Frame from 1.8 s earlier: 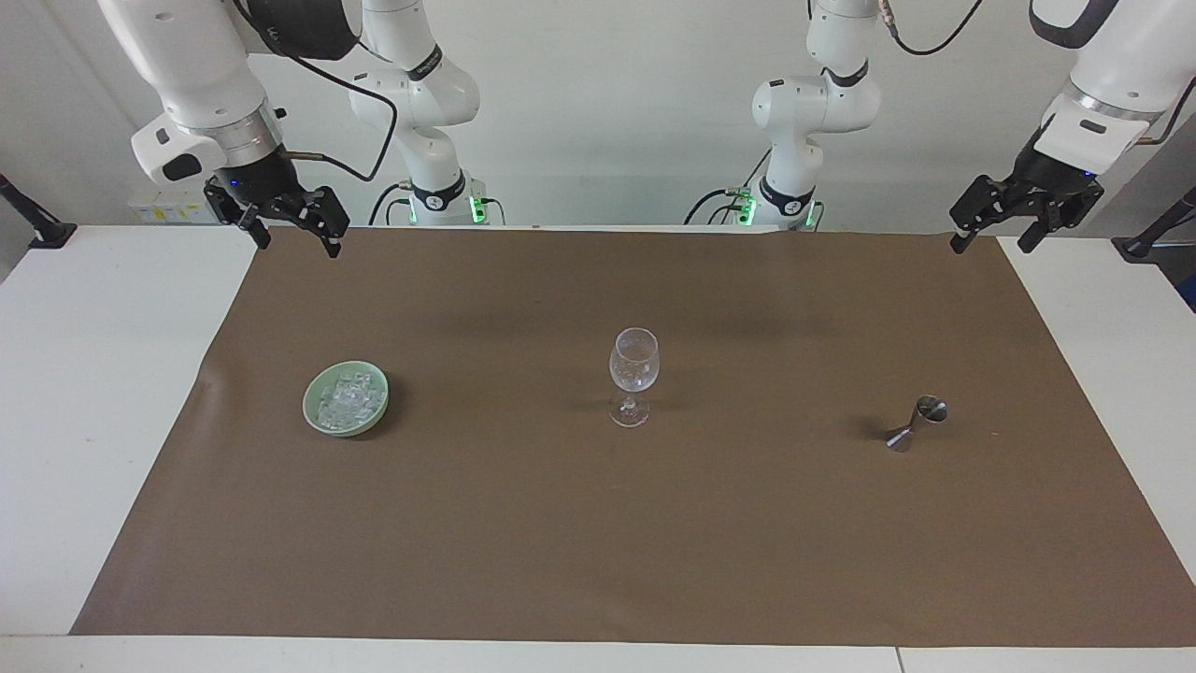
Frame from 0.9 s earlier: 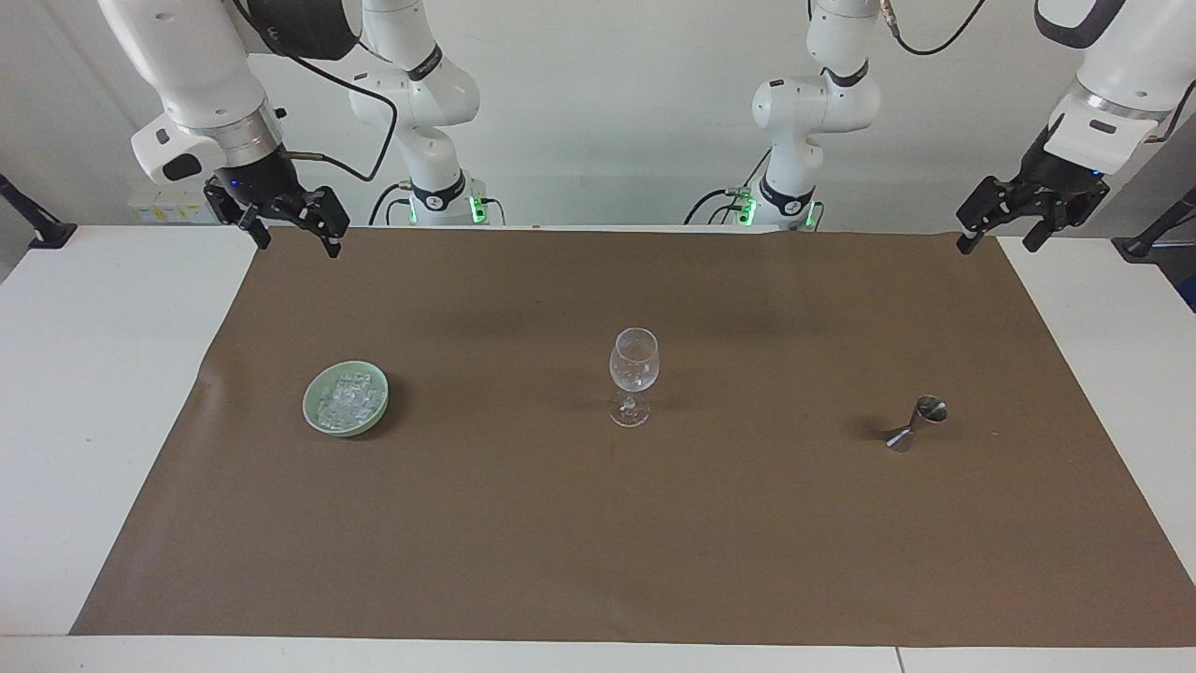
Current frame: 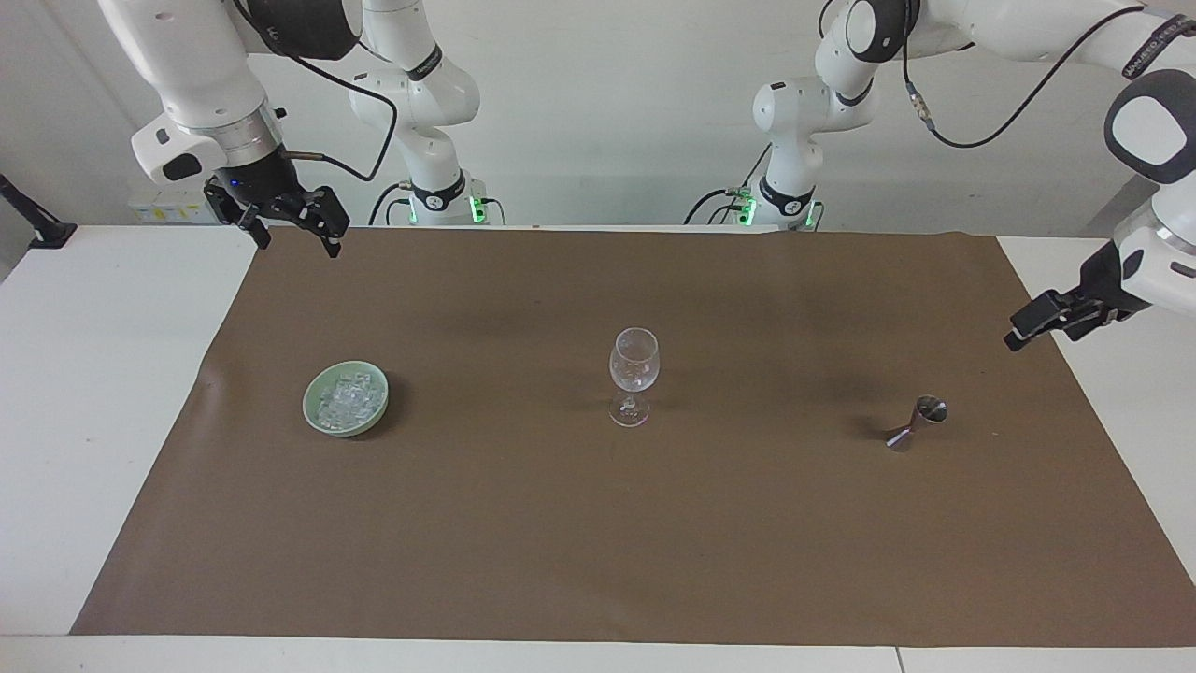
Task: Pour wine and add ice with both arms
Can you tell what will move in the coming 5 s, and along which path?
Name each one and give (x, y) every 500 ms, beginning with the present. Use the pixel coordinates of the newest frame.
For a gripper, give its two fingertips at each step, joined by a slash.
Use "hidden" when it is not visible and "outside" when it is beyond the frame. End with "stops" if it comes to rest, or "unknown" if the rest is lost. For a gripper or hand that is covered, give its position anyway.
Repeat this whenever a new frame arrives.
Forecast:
robot's left gripper: (1012, 343)/(1067, 334) (1036, 389)/(1049, 362) (1024, 429)/(1004, 386) (1018, 455)/(977, 407) (998, 461)/(953, 416) (979, 448)/(933, 406) (960, 437)/(911, 403) (945, 439)/(895, 408) (949, 444)/(897, 414) (949, 444)/(899, 416) (944, 445)/(904, 423)

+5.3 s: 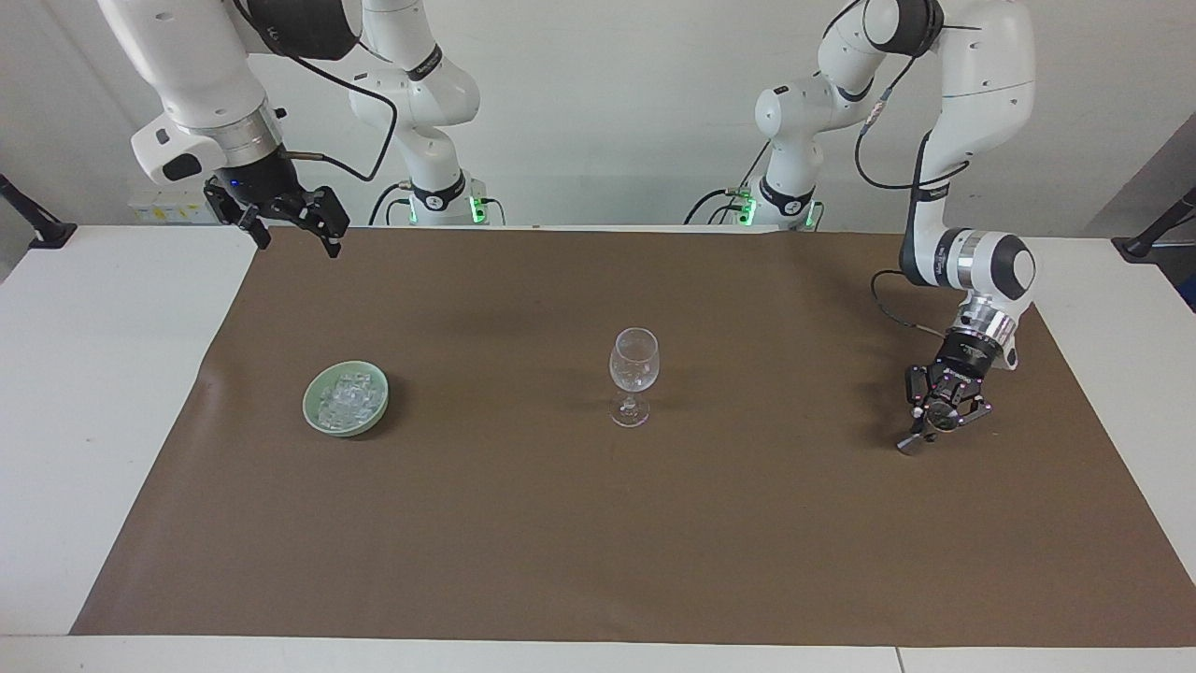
steel jigger: (925, 428) (933, 424) (941, 400) (950, 350) (889, 336) (789, 329) (721, 327) (693, 329) stops
robot's left gripper: (931, 442)/(915, 433) (933, 441)/(920, 434) (956, 423)/(942, 416) (965, 365)/(950, 357) (899, 348)/(885, 339) (787, 347)/(774, 338) (727, 346)/(715, 339) (701, 345)/(690, 340) (697, 343)/(688, 340) (695, 341)/(689, 339) (704, 346)/(698, 345)

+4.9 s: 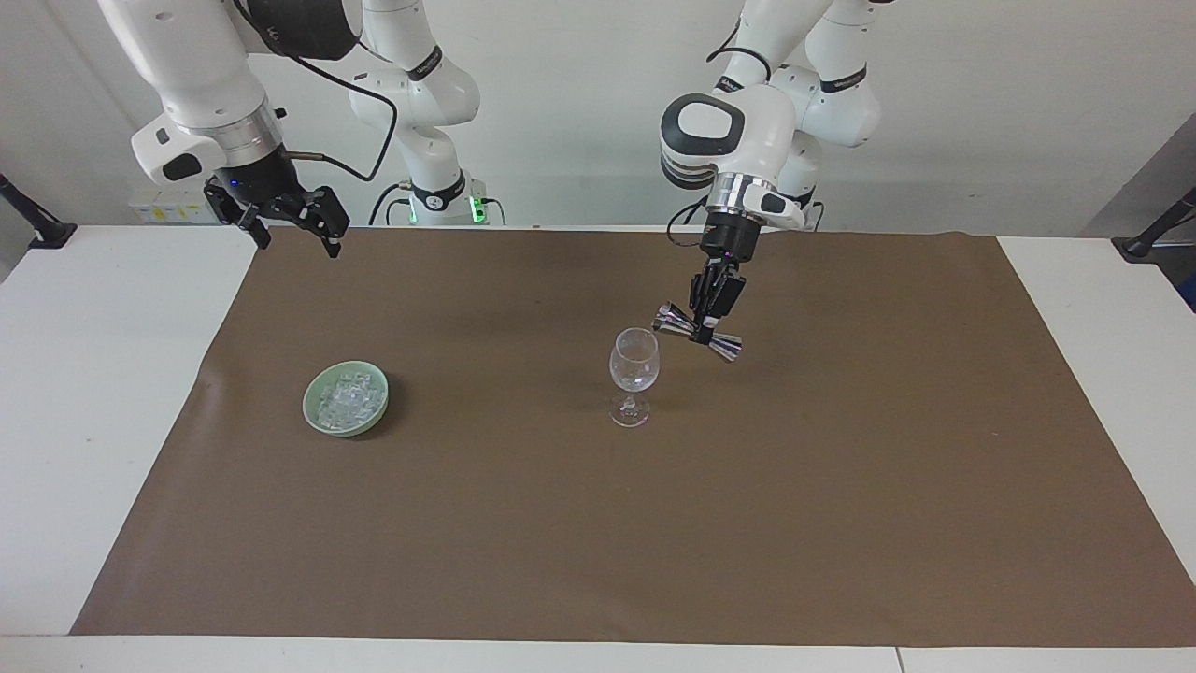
steel jigger: (699, 333) (694, 336) (686, 343) (679, 342) (676, 342) (679, 341) (693, 342) (724, 352) (791, 367) (870, 380) (922, 391)
robot's left gripper: (702, 344)/(697, 343) (698, 347)/(694, 347) (685, 355)/(683, 354) (681, 355)/(681, 355) (675, 353)/(678, 353) (676, 352)/(678, 353) (691, 353)/(690, 352) (726, 365)/(718, 363) (800, 383)/(787, 379) (881, 397)/(864, 392) (932, 407)/(916, 401)
robot's right gripper: (267, 244)/(332, 252) (267, 244)/(332, 252) (267, 244)/(332, 252) (267, 244)/(332, 252) (267, 244)/(332, 252) (267, 244)/(332, 252) (267, 244)/(332, 252) (267, 244)/(332, 252) (265, 244)/(330, 252) (272, 290)/(338, 293) (295, 331)/(357, 332)

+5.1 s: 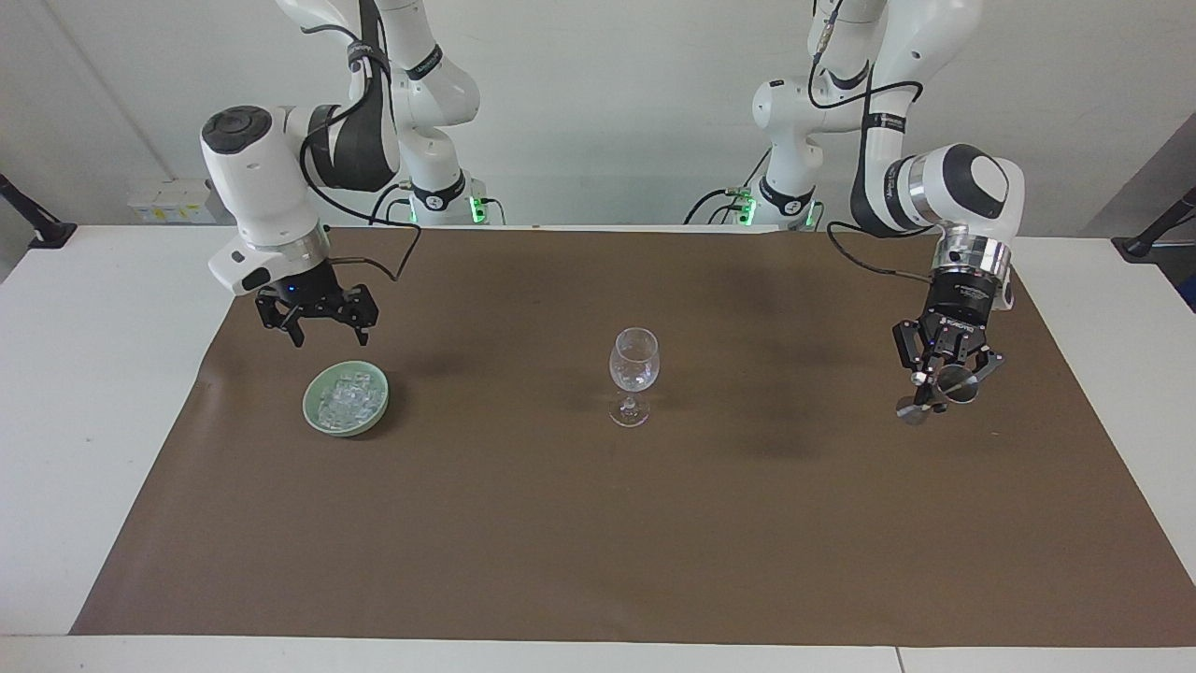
steel jigger: (936, 394) (957, 411) (942, 422) (936, 430) (933, 439) (925, 445) (914, 447) stops
clear ice cube: (344, 394) (344, 394) (344, 394) (344, 394) (344, 394) (340, 394) (340, 371) (420, 343) (552, 325) (619, 325) (635, 327)
robot's left gripper: (941, 411)/(925, 405) (960, 426)/(945, 420) (945, 436)/(931, 430) (938, 444)/(925, 438) (935, 453)/(922, 448) (927, 458)/(915, 453) (915, 461)/(903, 456) (916, 461)/(903, 456) (928, 460)/(888, 443) (940, 448)/(888, 430) (974, 412)/(910, 402)
robot's right gripper: (301, 342)/(361, 341) (306, 377)/(363, 372) (316, 393)/(368, 387) (326, 398)/(363, 394) (334, 398)/(356, 396) (333, 398)/(350, 396) (325, 372)/(344, 371) (410, 344)/(430, 344) (553, 324)/(572, 324) (613, 328)/(632, 326) (629, 331)/(647, 329)

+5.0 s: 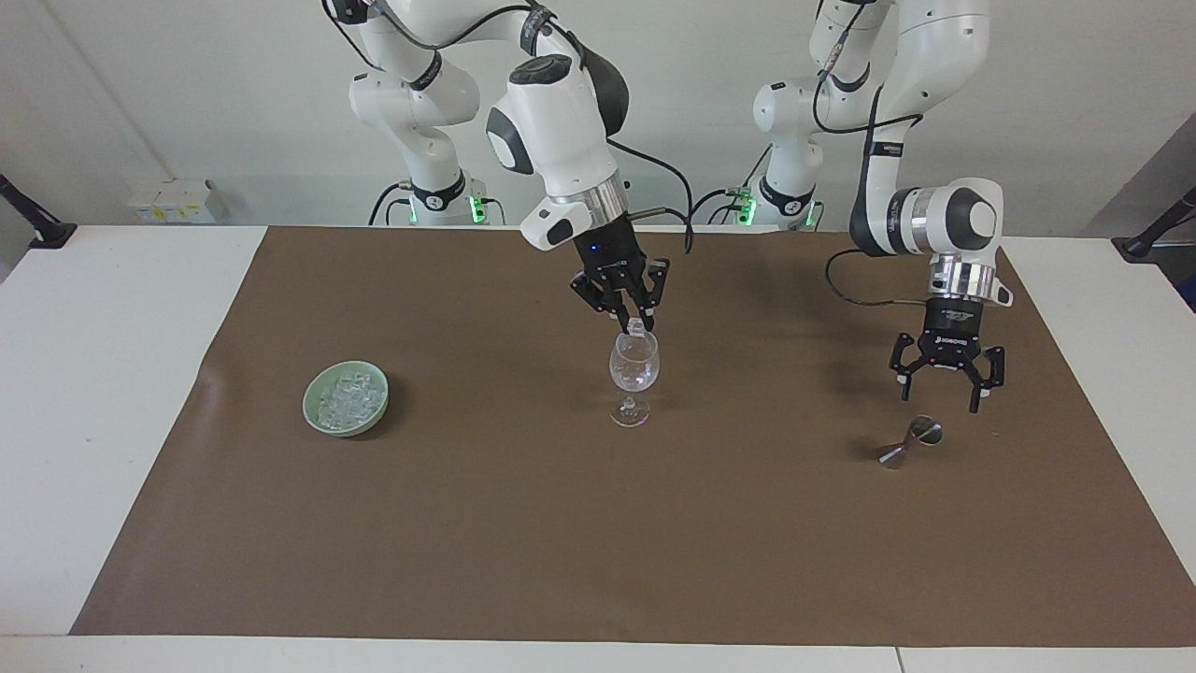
clear ice cube: (635, 327) (635, 335) (634, 344) (634, 372) stops
robot's left gripper: (973, 413)/(910, 402) (1038, 381)/(965, 380) (1067, 367)/(988, 373) (1074, 363)/(994, 370) (1104, 358)/(1028, 366) (1114, 365)/(1060, 368) (1050, 352)/(1041, 341) (999, 303)/(1035, 287) (963, 254)/(1022, 244) (956, 246)/(1018, 240) (932, 243)/(995, 239)
robot's right gripper: (629, 331)/(647, 329) (628, 338)/(646, 336) (626, 338)/(647, 336) (620, 336)/(655, 334) (533, 358)/(591, 360) (410, 336)/(470, 345) (322, 297)/(386, 305) (265, 258)/(329, 265) (264, 254)/(328, 260) (265, 240)/(330, 246) (264, 240)/(329, 246)

